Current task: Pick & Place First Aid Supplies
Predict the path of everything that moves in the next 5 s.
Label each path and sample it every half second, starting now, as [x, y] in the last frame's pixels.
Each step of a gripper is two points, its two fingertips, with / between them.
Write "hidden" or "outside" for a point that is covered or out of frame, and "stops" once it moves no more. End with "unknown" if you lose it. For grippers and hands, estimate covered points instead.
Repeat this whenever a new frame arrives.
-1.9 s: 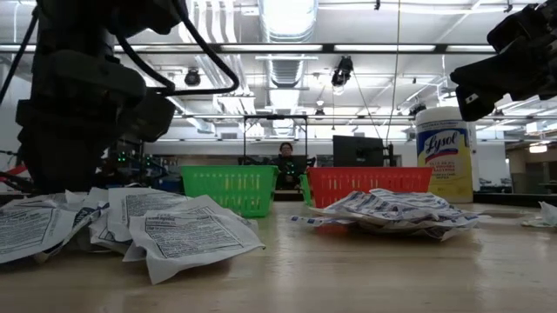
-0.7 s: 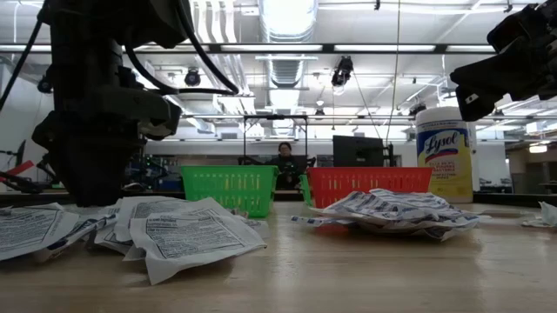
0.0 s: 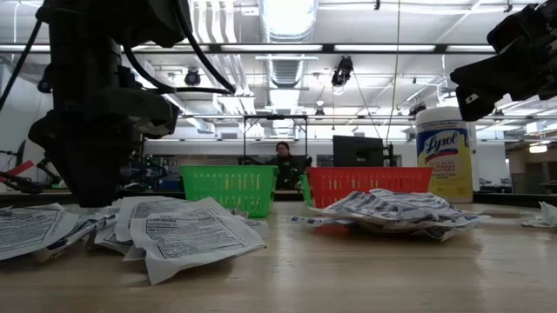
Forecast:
robot's left gripper: [105, 220]/[106, 220] [102, 214]/[103, 214] [99, 213]/[104, 213] [86, 215]/[95, 214] [91, 214]/[94, 214] [100, 210]/[101, 210] [113, 197]/[113, 197] [113, 197]/[116, 197] [88, 198]/[98, 198] [87, 200]/[98, 200] [91, 216]/[103, 215]

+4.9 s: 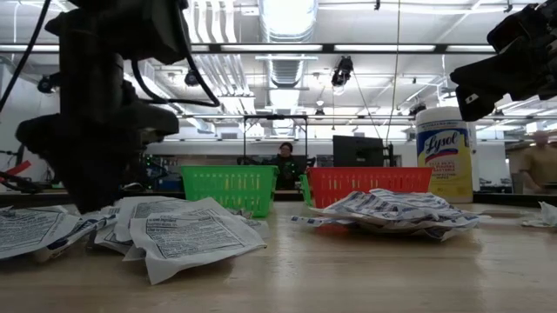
small white first aid packet: [97, 211] [101, 204] [104, 197] [108, 190] [153, 154] [208, 139] [239, 140] hidden hidden hidden hidden
robot's left gripper: [92, 216]/[104, 215] [92, 216]/[98, 216] [96, 208]/[96, 208] [97, 186]/[97, 186] [152, 143]/[152, 143] [210, 129]/[210, 129] [246, 151]/[246, 151] [251, 176]/[251, 176] [246, 179]/[248, 179] [242, 157]/[252, 156] [187, 119]/[199, 118]

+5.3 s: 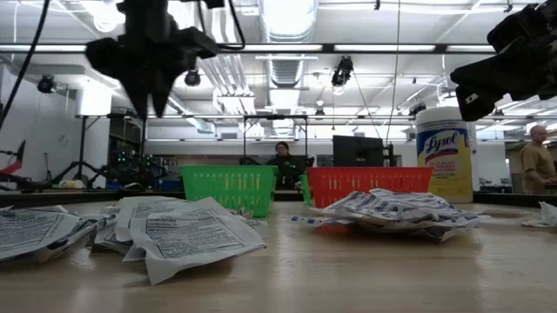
small white first aid packet: hidden hidden hidden hidden hidden hidden [106, 200] [111, 154] [183, 113] [232, 112] [247, 133]
robot's left gripper: [145, 118]/[159, 116] [120, 148]/[132, 146] [122, 182]/[131, 179] [118, 189]/[128, 186] [110, 213]/[120, 212] [115, 214]/[116, 214] [96, 198]/[96, 198] [97, 145]/[97, 145] [193, 108]/[193, 108] [225, 107]/[225, 107] [242, 136]/[242, 136]

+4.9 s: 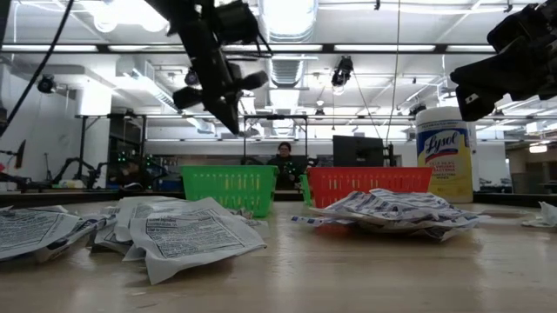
robot's left gripper: [239, 130]/[239, 130] [241, 167]/[241, 167] [241, 182]/[241, 182] [244, 181]/[244, 181] [239, 163]/[248, 161] [207, 119]/[216, 117] [184, 109]/[196, 104] [173, 148]/[191, 140] [153, 188]/[170, 184] [161, 205]/[176, 200] [152, 220]/[168, 216]

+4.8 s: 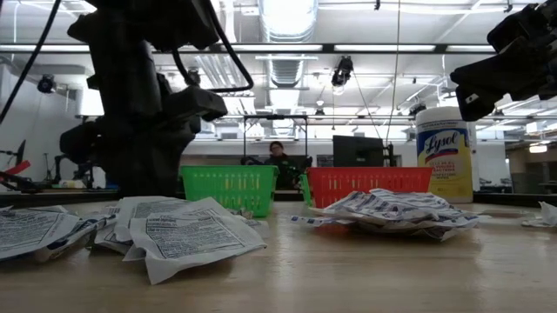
small white first aid packet: hidden hidden hidden hidden hidden hidden hidden hidden hidden [132, 192] [111, 173]
robot's left gripper: [155, 212]/[171, 208] [145, 219]/[159, 217] [136, 205]/[147, 204] [148, 201]/[158, 199] [138, 211]/[148, 209] [137, 194]/[143, 192] [136, 198]/[138, 196] [138, 207]/[139, 205] [136, 212]/[136, 212] [118, 196]/[118, 196] [85, 158]/[85, 158]

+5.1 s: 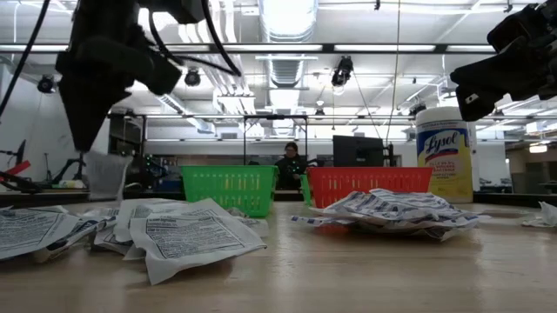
small white first aid packet: [106, 169] [144, 123] [209, 95] [253, 93] [257, 123] hidden hidden hidden hidden hidden hidden
robot's left gripper: [88, 147]/[88, 147] [119, 126]/[119, 126] [203, 85]/[203, 85] [249, 95]/[249, 95] [249, 120]/[249, 120] [252, 160]/[252, 160] [251, 176]/[251, 176] [250, 177]/[250, 177] [245, 177]/[252, 174] [211, 148]/[219, 145] [149, 134]/[158, 132]

